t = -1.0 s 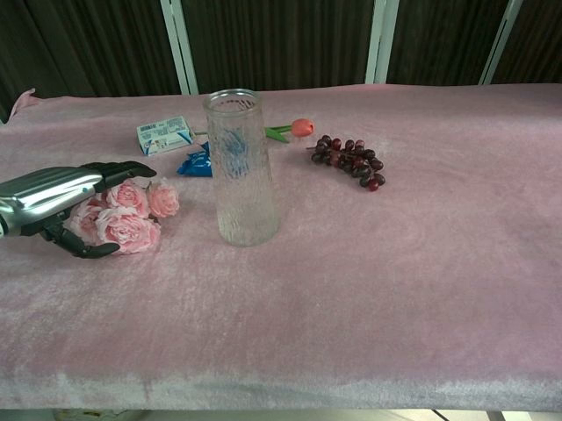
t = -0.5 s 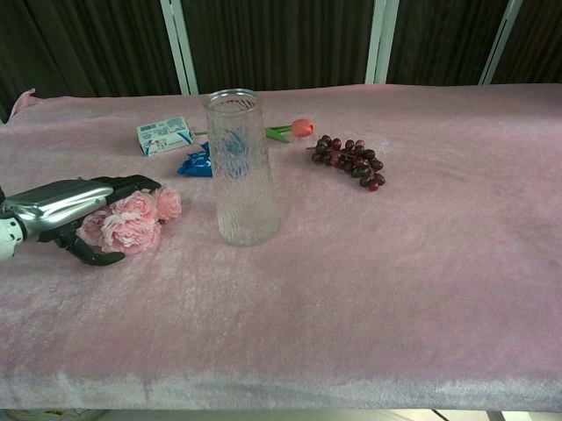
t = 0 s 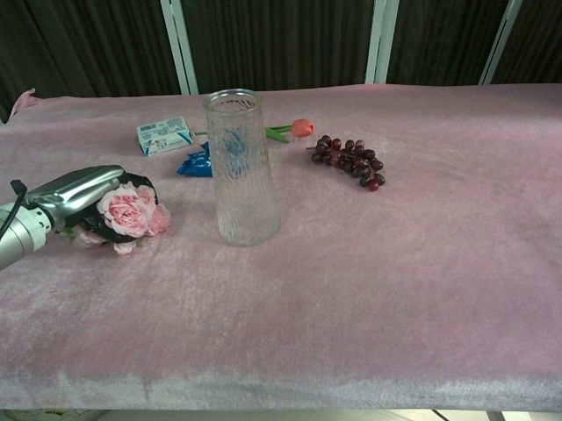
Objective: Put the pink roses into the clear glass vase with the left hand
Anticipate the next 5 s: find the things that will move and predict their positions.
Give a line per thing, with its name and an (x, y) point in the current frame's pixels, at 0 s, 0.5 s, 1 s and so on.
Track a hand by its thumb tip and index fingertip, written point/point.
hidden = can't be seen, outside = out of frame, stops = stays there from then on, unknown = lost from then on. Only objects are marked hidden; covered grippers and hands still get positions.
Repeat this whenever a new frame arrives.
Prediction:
pink rose bouquet: (119, 218) (95, 146) (37, 25) (184, 31) (212, 37) (162, 26) (202, 39) (216, 51) (231, 53) (235, 55) (241, 55)
left robot hand: (136, 237)/(156, 202) (140, 146)/(140, 112) outside outside outside outside outside outside outside outside outside

